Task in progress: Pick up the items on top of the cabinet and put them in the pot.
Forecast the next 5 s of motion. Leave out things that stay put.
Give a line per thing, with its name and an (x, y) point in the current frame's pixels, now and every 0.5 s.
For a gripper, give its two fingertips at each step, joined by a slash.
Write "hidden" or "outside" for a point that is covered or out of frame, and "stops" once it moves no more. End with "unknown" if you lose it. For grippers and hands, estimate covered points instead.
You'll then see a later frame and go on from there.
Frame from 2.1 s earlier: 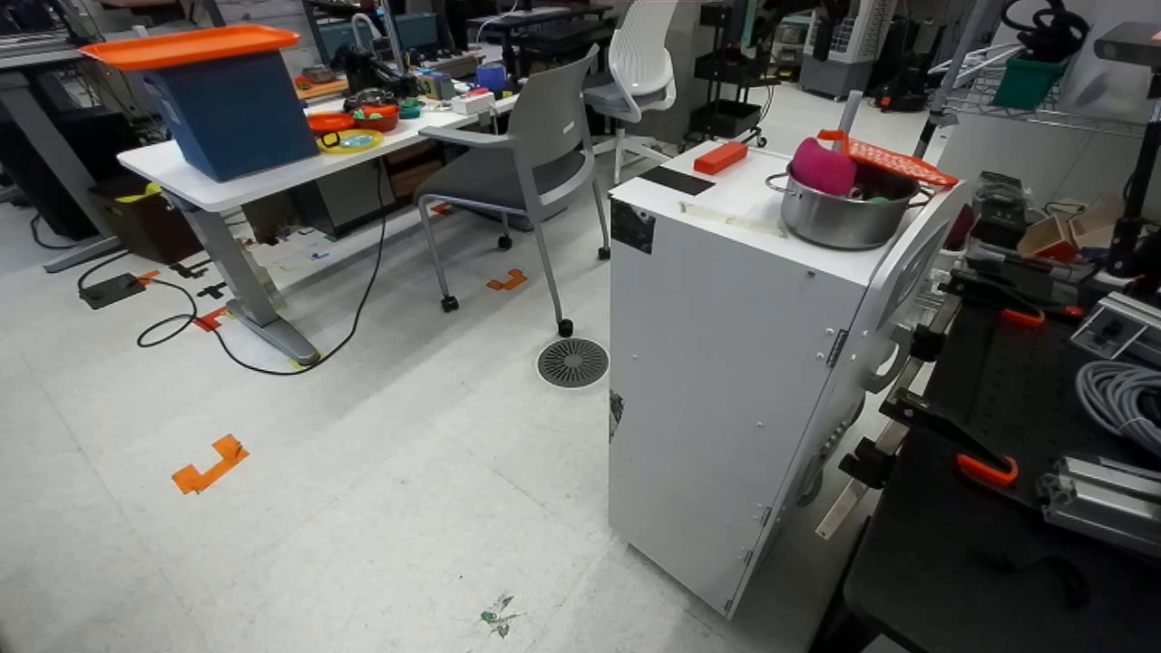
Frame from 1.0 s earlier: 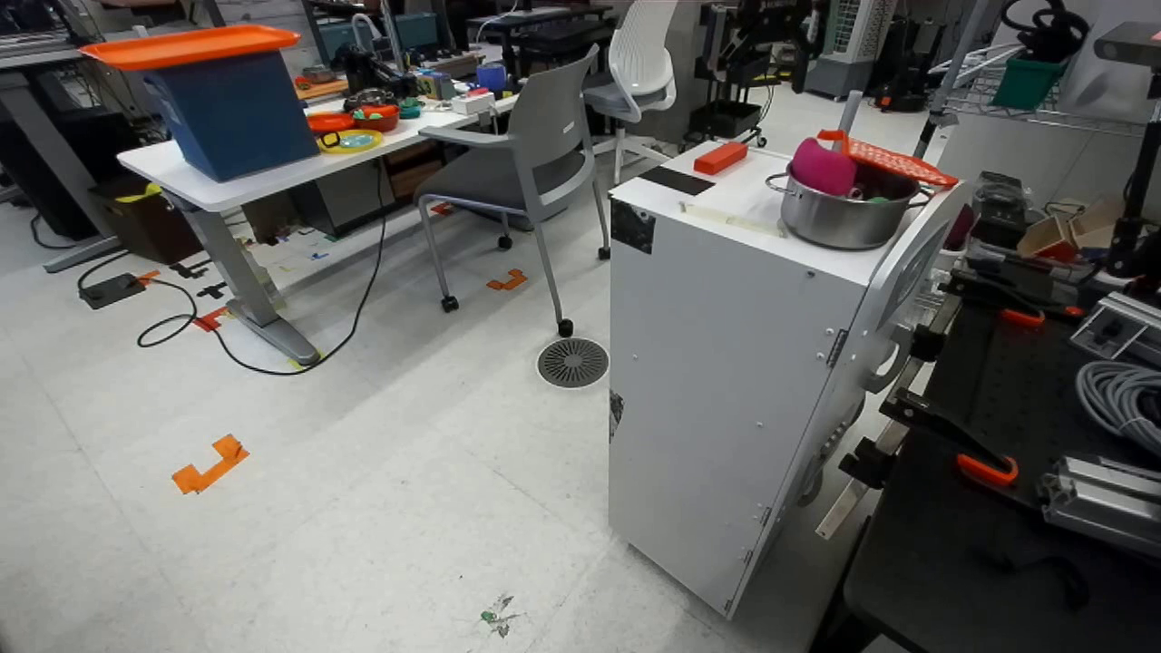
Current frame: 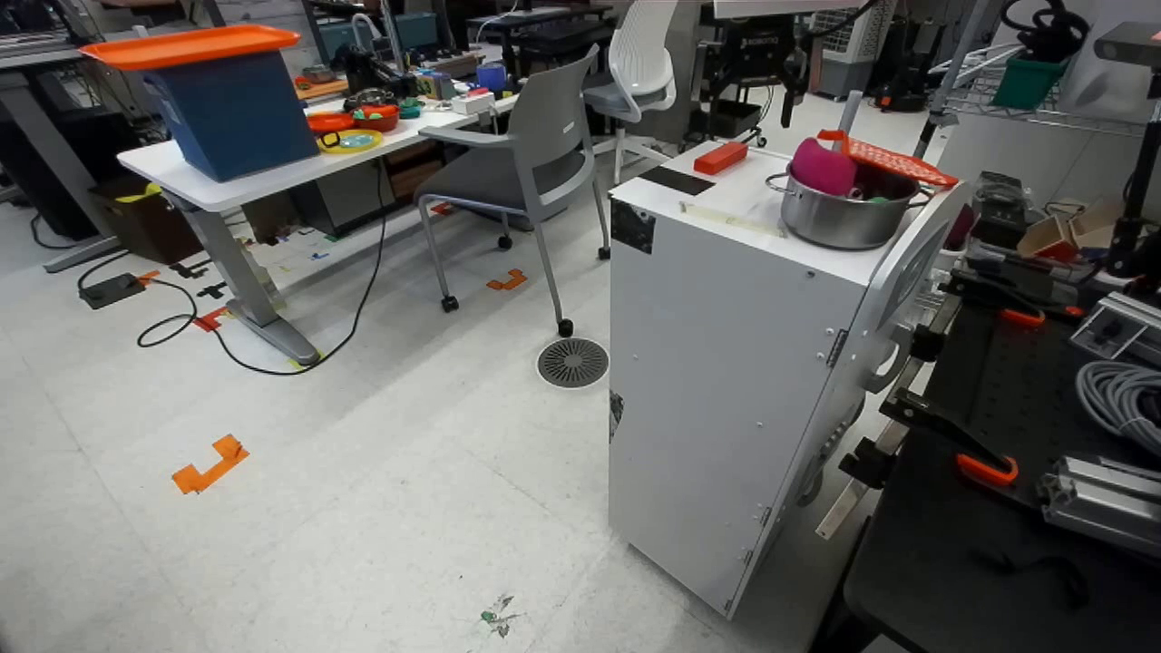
orange rectangular block: (720, 158) (720, 158) (720, 158) (722, 158) (736, 163) (738, 163) (755, 147) (795, 115) (848, 82) (886, 83) (894, 93)
gripper: (782, 125)/(715, 130) (777, 134)/(710, 136) (777, 147)/(711, 149) (775, 151)/(711, 154) (752, 157)/(725, 157) (750, 157)/(726, 157) (755, 148)/(731, 149) (790, 104)/(765, 107) (828, 72)/(805, 76) (853, 79)/(832, 85) (859, 86)/(839, 96)

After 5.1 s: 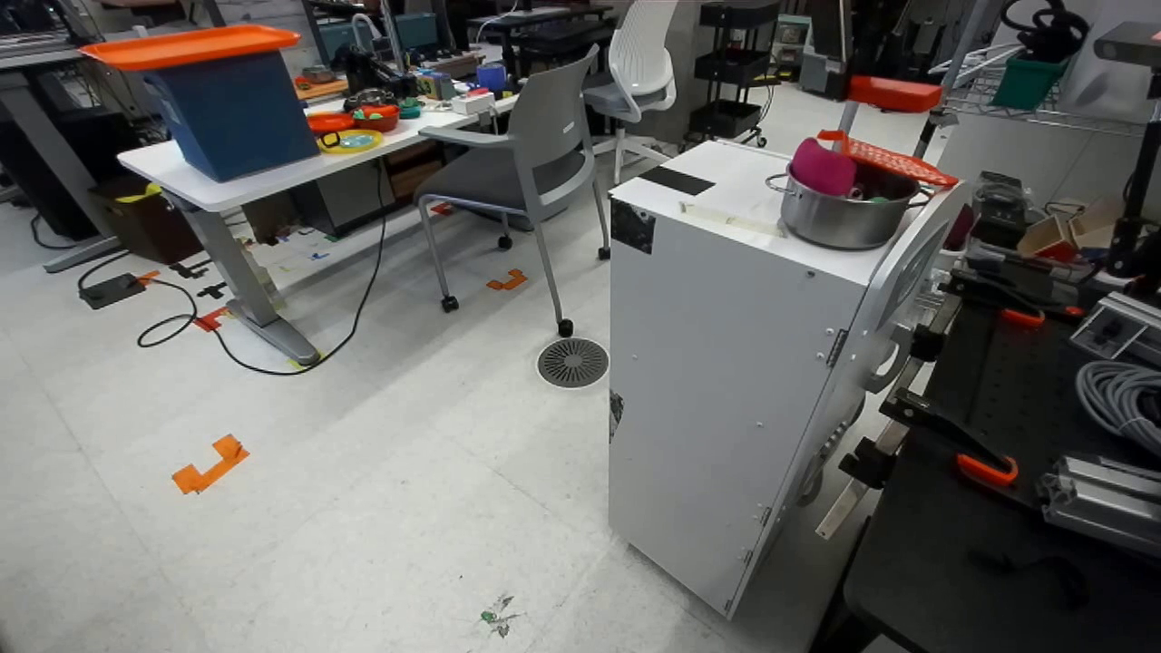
orange rectangular block: (894, 94) (882, 94) (858, 150) (854, 160) stops
gripper: (856, 86)/(837, 96) (843, 85)/(825, 95) (847, 86)/(822, 100) (862, 69)/(812, 97) (870, 54)/(818, 81) (907, 15)/(853, 38) outside/(893, 15) outside outside stops

